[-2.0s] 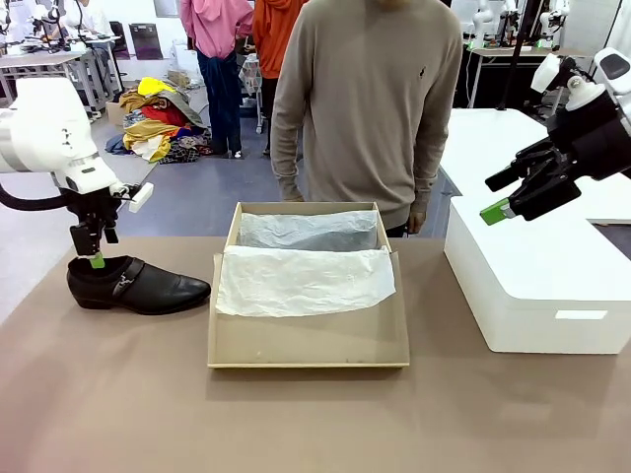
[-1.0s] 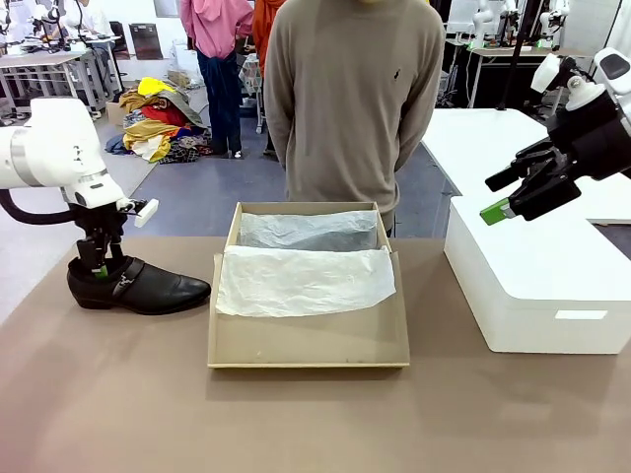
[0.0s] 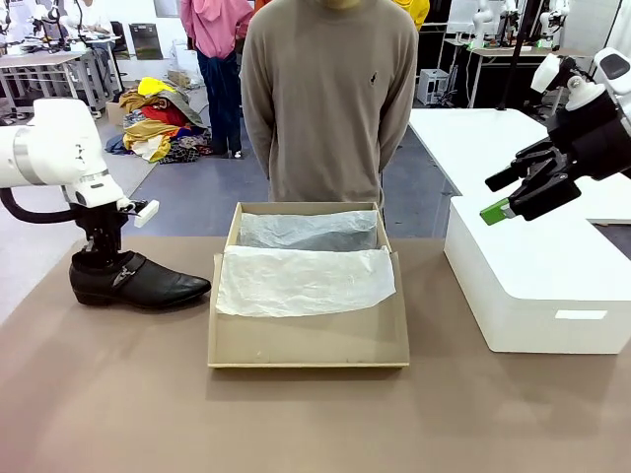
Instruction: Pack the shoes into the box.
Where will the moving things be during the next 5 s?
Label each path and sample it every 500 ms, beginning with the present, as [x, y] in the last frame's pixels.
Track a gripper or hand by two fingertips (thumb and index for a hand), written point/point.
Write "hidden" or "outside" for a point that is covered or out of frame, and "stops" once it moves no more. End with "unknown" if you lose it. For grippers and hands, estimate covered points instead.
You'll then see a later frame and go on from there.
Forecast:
black leather shoe: [138, 282] [137, 281] [129, 252] [121, 223] [119, 212] [121, 215] [132, 187] [158, 185] [162, 188] [164, 186] [186, 181]
robot's left gripper: [111, 279]/[115, 275] [111, 271]/[112, 270] [101, 246]/[102, 245] [87, 219]/[87, 218] [87, 212]/[86, 211] [90, 216]/[89, 215] [104, 193]/[102, 193] [138, 192]/[136, 192] [142, 196]/[140, 196] [143, 197]/[141, 197] [173, 184]/[171, 185]

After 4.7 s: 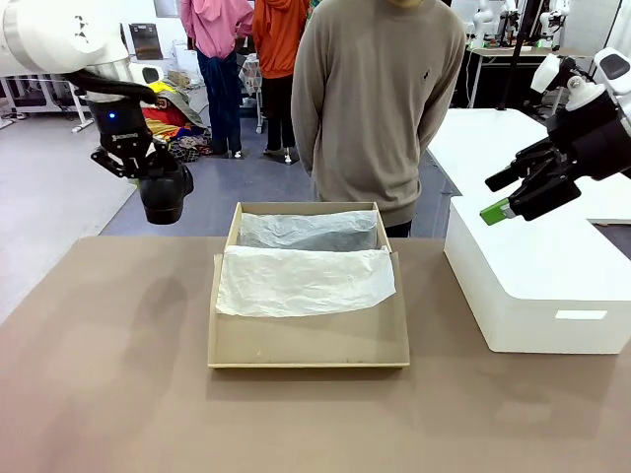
black leather shoe: [165, 184] [200, 179] [217, 178] [228, 179] [240, 179] [263, 189] [275, 194] [274, 193] [279, 194] [293, 197] [311, 206]
robot's left gripper: [150, 192]/[148, 193] [191, 186]/[189, 186] [207, 189]/[205, 190] [209, 190]/[208, 191] [248, 188]/[246, 189] [283, 201]/[282, 202] [289, 204]/[288, 204] [289, 203]/[288, 204] [292, 205]/[291, 206] [316, 207]/[315, 209] [337, 216]/[336, 217]

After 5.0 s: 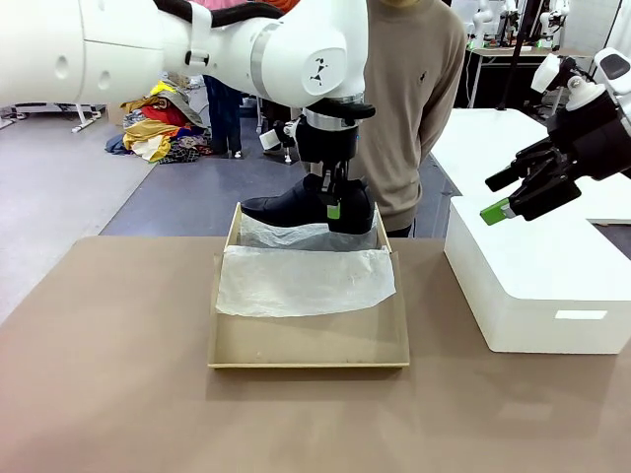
black leather shoe: [311, 206] [310, 214] [309, 222] [308, 228] [308, 235] [308, 240] [308, 247] [308, 252] stops
white tissue paper sheet: [305, 281] [305, 281] [305, 281] [305, 280] [305, 279] [305, 280] [303, 276] [300, 271] stops
robot's left gripper: [337, 216]/[336, 217] [339, 222]/[338, 223] [337, 230]/[337, 231] [336, 236]/[336, 237] [336, 245]/[336, 246] [339, 250]/[339, 251] [340, 252]/[339, 254] [339, 225]/[336, 239] [327, 189]/[323, 213] [331, 195]/[327, 219] [331, 195]/[327, 219]

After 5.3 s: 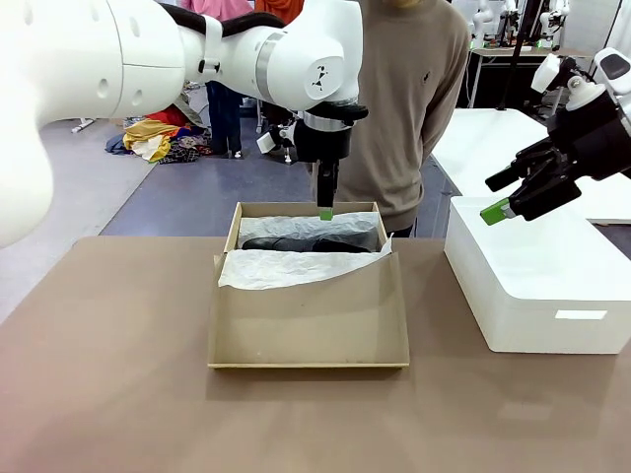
white tissue paper sheet: [299, 267] [299, 267] [299, 267] [299, 267] [299, 267] [299, 267] [299, 265] [300, 263] [300, 262] [302, 258] [314, 237]
hand on the left: outside outside outside outside outside [309, 193]/[305, 202] [313, 195]/[308, 203] [317, 197]/[312, 204] [312, 197]/[306, 204] [314, 189]/[313, 196] [277, 179]/[250, 182]
hand on the right: outside outside outside outside [394, 216]/[399, 222] [370, 184]/[375, 193] [348, 205]/[352, 214] [325, 226]/[329, 236] [321, 248]/[328, 257] [342, 226]/[335, 235] [367, 209]/[362, 221]
robot's left gripper: [332, 194]/[327, 219] [315, 173]/[289, 193] [298, 172]/[254, 180] [297, 179]/[251, 182] [296, 179]/[251, 182] [234, 170]/[193, 160] [187, 183]/[161, 169] [177, 190]/[161, 175] [176, 190]/[160, 175] [165, 194]/[156, 184] [148, 201]/[147, 199]

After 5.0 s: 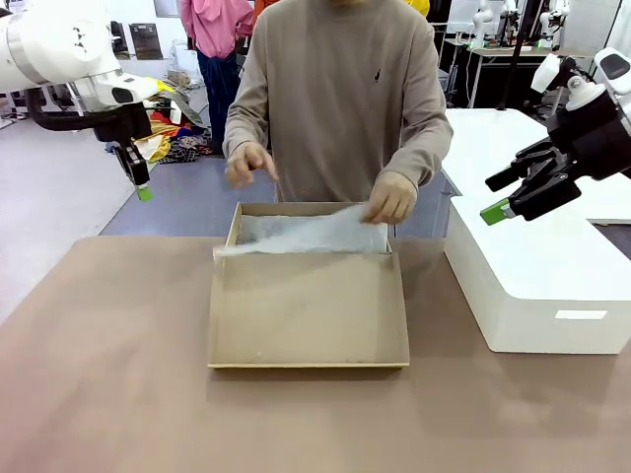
white tissue paper sheet: [314, 237] [307, 221] [310, 234] stops
hand on the left: [277, 179]/[250, 182] [274, 195]/[276, 211] [270, 214]/[271, 226] [289, 203]/[270, 221] [322, 150]/[315, 160] [312, 209]/[307, 216] [310, 207]/[304, 215] [305, 209]/[300, 216] outside outside outside
hand on the right: [367, 209]/[362, 221] [355, 189]/[351, 201] [354, 210]/[352, 221] [343, 204]/[353, 215] [389, 160]/[401, 170] [425, 225]/[429, 230] [416, 228]/[420, 232] [407, 226]/[410, 231] outside outside outside
robot's left gripper: [148, 201]/[147, 199] [150, 208]/[150, 208] [152, 207]/[152, 207] [152, 209]/[152, 209] [153, 225]/[153, 225] [160, 241]/[160, 241] [162, 244]/[162, 244] [163, 244]/[163, 244] [173, 255]/[173, 255] [187, 269]/[187, 269] [190, 274]/[190, 274]

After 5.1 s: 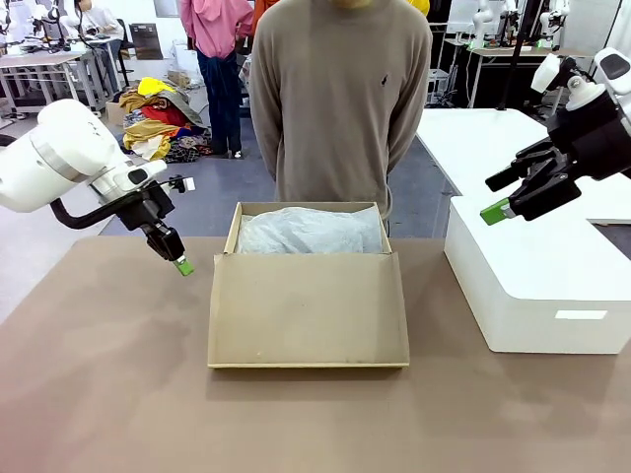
cardboard shoebox lid: [309, 310] [309, 310] [309, 310] [309, 310] [309, 310] [309, 310] [309, 310] [311, 310] [313, 309] [315, 292] [318, 274]
robot's left gripper: [190, 274]/[190, 274] [195, 276]/[195, 276] [203, 288]/[203, 288] [210, 296]/[210, 296] [214, 303]/[214, 303] [220, 304]/[220, 304] [224, 306]/[224, 306] [224, 310]/[224, 310] [227, 307]/[227, 307] [226, 296]/[226, 296] [232, 275]/[232, 275]

